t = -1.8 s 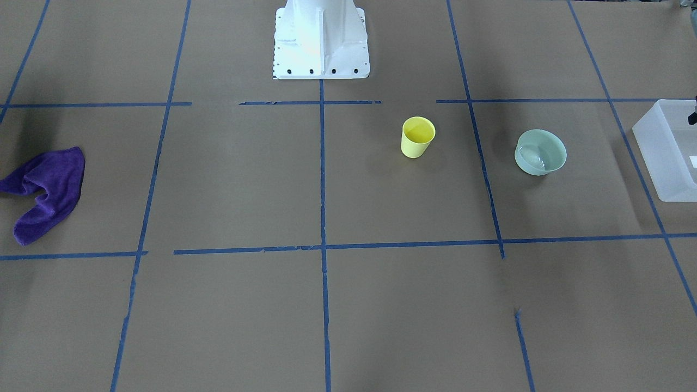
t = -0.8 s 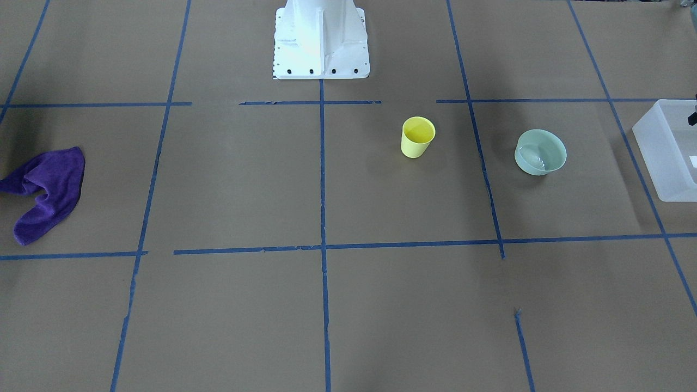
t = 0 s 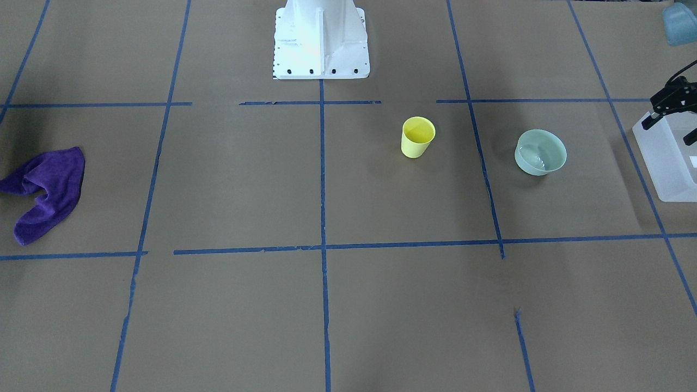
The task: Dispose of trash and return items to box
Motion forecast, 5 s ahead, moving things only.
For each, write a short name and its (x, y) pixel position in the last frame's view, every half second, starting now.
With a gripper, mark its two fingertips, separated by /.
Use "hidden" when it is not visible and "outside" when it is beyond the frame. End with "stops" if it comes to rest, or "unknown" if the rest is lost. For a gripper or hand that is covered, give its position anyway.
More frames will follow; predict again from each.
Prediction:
yellow cup: (417, 137) (417, 137) (417, 137) (417, 137) (417, 137) (417, 137) (417, 138) (416, 139) (415, 140) (434, 136) (468, 128)
robot's left gripper: (683, 142)/(644, 128) (598, 134)/(562, 126) (481, 128)/(447, 126) (449, 122)/(414, 125) (450, 126)/(416, 130) (448, 132)/(417, 135) (441, 140)/(417, 142) (441, 144)/(418, 146) (434, 146)/(423, 147) (431, 136)/(430, 136) (476, 132)/(475, 132)

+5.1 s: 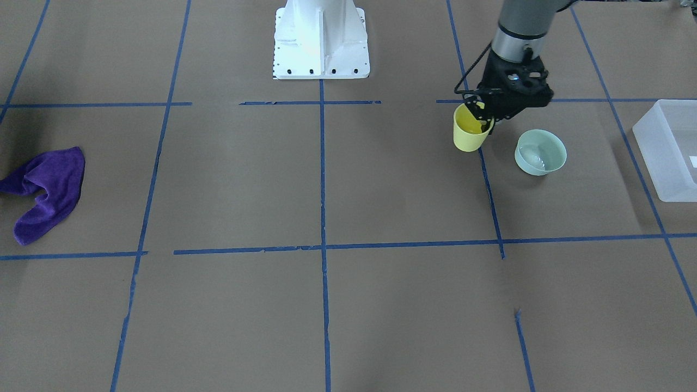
yellow cup: (472, 127) hidden hidden hidden hidden hidden (690, 139) stops
robot's left gripper: (487, 133)/(485, 133) (598, 141)/(596, 140) outside outside outside outside outside outside outside outside outside
robot's right gripper: outside outside outside outside outside outside outside outside outside outside (20, 205)/outside

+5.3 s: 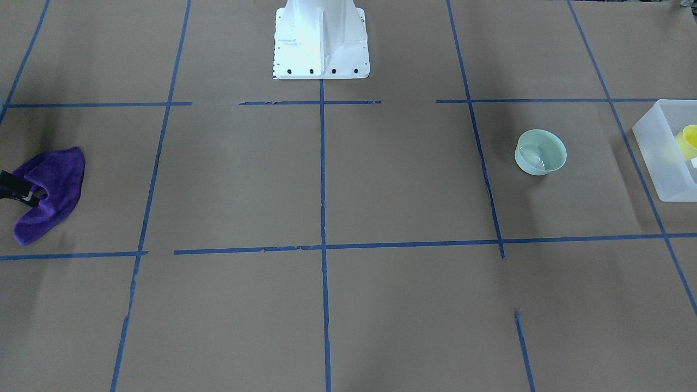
pale green bowl: (540, 152) (540, 152) (540, 152) (540, 152) (540, 152) (540, 152) (540, 152) (540, 152) (540, 152) (535, 147) (529, 142)
robot's left gripper: outside outside/(691, 144) (643, 159)/(621, 152) (595, 164)/(573, 161) (583, 168)/(560, 164) (583, 168)/(558, 164) (585, 166)/(557, 162) (570, 153)/(542, 150) (573, 147)/(545, 143) (559, 150)/(538, 147) (545, 147)/(544, 147)
robot's right gripper: (57, 205)/(21, 209) (69, 204)/(45, 205) (53, 186)/(51, 186) outside outside outside outside outside outside outside outside

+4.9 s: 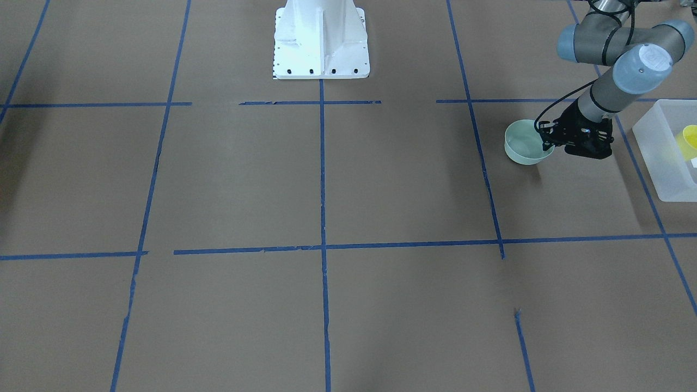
robot's left gripper: (545, 148)/(544, 148) (588, 146)/(587, 146) outside outside outside outside outside outside outside (680, 145)/(639, 133) (660, 132)/(625, 117)

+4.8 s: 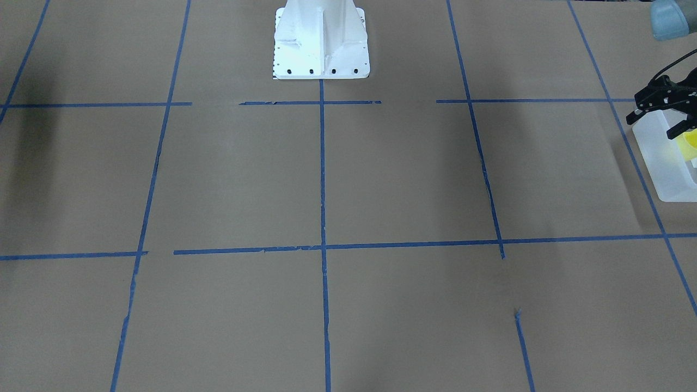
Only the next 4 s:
robot's left gripper: (666, 136)/(629, 123) (652, 129)/(621, 113) (652, 128)/(622, 112) (661, 115)/(630, 99) (662, 114)/(631, 99) (685, 119)/(647, 111) outside/(679, 131) outside/(692, 134) outside/(692, 134)

